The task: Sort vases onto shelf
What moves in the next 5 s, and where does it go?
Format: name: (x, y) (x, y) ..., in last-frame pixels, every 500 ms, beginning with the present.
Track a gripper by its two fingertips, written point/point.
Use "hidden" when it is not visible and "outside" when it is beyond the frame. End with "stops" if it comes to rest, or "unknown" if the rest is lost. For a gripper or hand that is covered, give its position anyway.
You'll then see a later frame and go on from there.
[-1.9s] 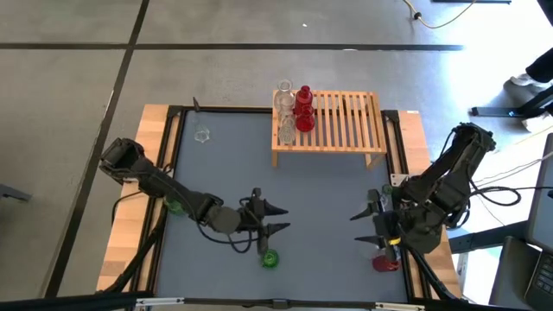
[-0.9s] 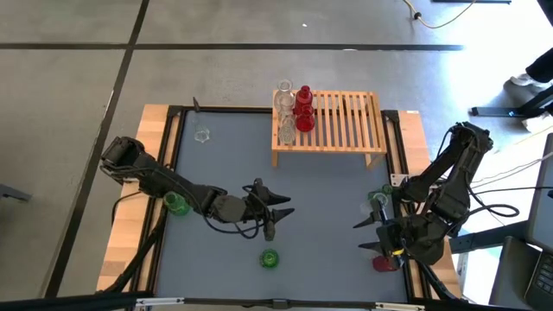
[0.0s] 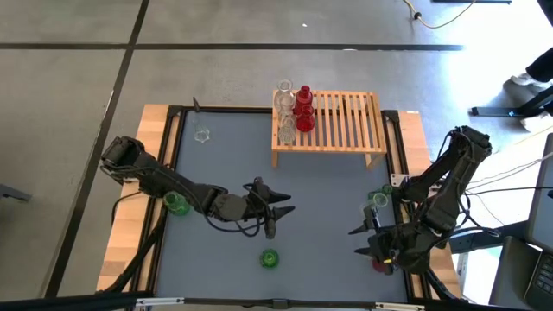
tall red glass vase: (386, 263) (386, 263) (386, 263) (386, 263) (386, 263) (386, 263) (386, 263) (385, 264) (380, 268) (371, 269) (349, 260)
robot's left gripper: (291, 197)/(294, 207) (291, 200)/(293, 211) (292, 211)/(292, 223) (286, 231)/(284, 243) stops
robot's right gripper: (355, 251)/(350, 235) (353, 247)/(348, 231) (361, 259)/(356, 241) (391, 290)/(393, 275) (391, 278)/(399, 266) (388, 274)/(398, 263) (387, 273)/(396, 262) (388, 270)/(392, 262) (390, 266)/(391, 265) (384, 271)/(384, 271) (360, 263)/(360, 262)

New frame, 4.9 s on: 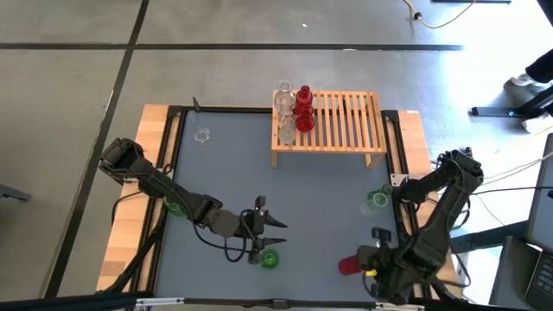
tall red glass vase: (353, 263) (333, 245) (320, 189) (316, 143) (316, 134) (311, 133) (308, 131) (305, 127) (306, 128) (310, 131) (315, 136)
robot's left gripper: (287, 228)/(286, 240) (285, 230)/(284, 242) (278, 228)/(277, 239) (275, 231)/(275, 242) stops
robot's right gripper: (364, 265)/(364, 265) (344, 245)/(344, 244) (328, 188)/(328, 187) (329, 136)/(329, 136) (324, 133)/(324, 132) (319, 132)/(319, 130) (312, 132)/(314, 127) (311, 134)/(314, 126) (314, 131)/(314, 130) (323, 130)/(323, 130) (323, 130)/(323, 128)

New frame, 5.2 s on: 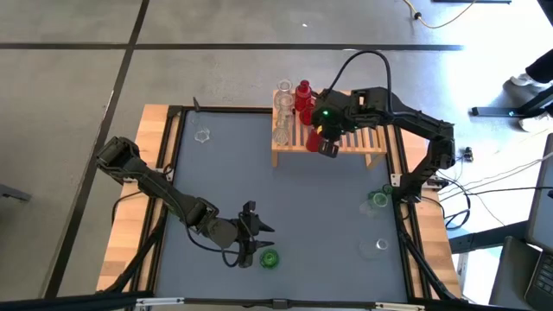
tall red glass vase: (316, 137) (315, 136) (313, 135) (313, 135) (311, 133) (306, 132) stops
robot's right gripper: (320, 130)/(321, 126) (315, 130)/(317, 124) (312, 129)/(314, 122) (315, 129)/(315, 128) (314, 124)/(314, 124) (311, 122)/(311, 121) (311, 121)/(312, 120) (313, 120)/(313, 120) (310, 123)/(310, 120) (308, 125)/(311, 116) (329, 143)/(332, 134)

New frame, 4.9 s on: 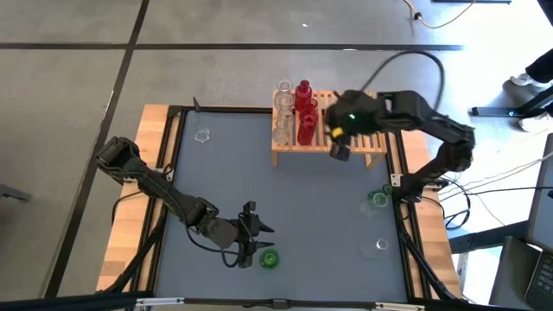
clear wide-mouthed glass vase: (372, 206) (372, 206) (372, 206) (372, 206) hidden hidden hidden (363, 199) (347, 200) (330, 228) hidden
robot's right gripper: (324, 133)/(327, 124) (344, 182)/(346, 173) (372, 208)/(376, 200) (380, 208)/(384, 201) (371, 209)/(376, 202) (373, 210)/(377, 203) (374, 209)/(374, 208) (372, 199)/(372, 199) (358, 196)/(359, 195) (338, 225)/(338, 225) (327, 234)/(326, 233)

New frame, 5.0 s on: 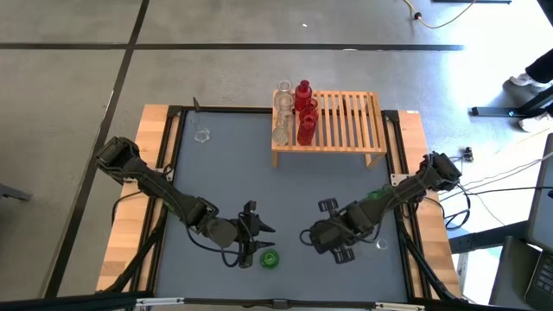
clear wide-mouthed glass vase: hidden hidden (321, 236) (321, 236) (321, 236) (321, 233) (321, 222) (326, 175) (325, 138) (325, 101) (323, 94)
robot's left gripper: (275, 232)/(275, 244) (275, 232)/(275, 244) (274, 236)/(273, 247) (273, 238)/(272, 249) (274, 236)/(273, 247) (274, 236)/(273, 247) (274, 234)/(273, 245) (269, 223)/(267, 236) (277, 207)/(275, 219) (275, 198)/(275, 209) (275, 198)/(275, 209)
robot's right gripper: (327, 234)/(326, 233) (327, 240)/(325, 231) (335, 231)/(335, 212) (338, 245)/(339, 222) (321, 247)/(322, 226) (319, 239)/(320, 226) (318, 225)/(319, 214) (342, 145)/(347, 135) (336, 96)/(342, 88) (324, 86)/(329, 79) (319, 87)/(324, 80)

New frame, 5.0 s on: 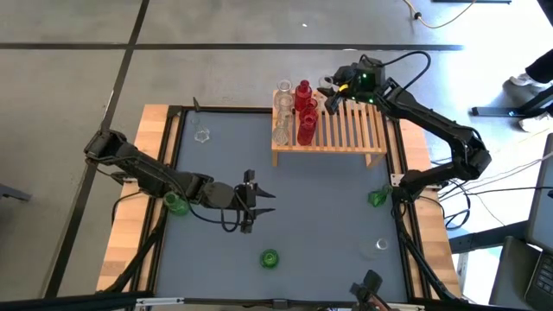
clear narrow-necked glass vase: (372, 248) (372, 248) (372, 248) (372, 248) (372, 248) (372, 248) (372, 248) (372, 248) (372, 248) (371, 245) (355, 207)
robot's left gripper: (275, 198)/(275, 209) (275, 198)/(275, 209) (275, 198)/(275, 209) (275, 199)/(275, 210) (273, 207)/(273, 218) (271, 215)/(270, 226) (271, 215)/(270, 226) (271, 212)/(271, 223) stops
robot's right gripper: (319, 87)/(325, 80) (319, 87)/(326, 77) (336, 82)/(345, 71) (339, 128)/(343, 115) (350, 181)/(353, 167) (375, 223)/(377, 209) (391, 241)/(394, 230) (385, 255)/(387, 241) (375, 256)/(376, 241) (369, 247)/(369, 243) (356, 211)/(357, 207)

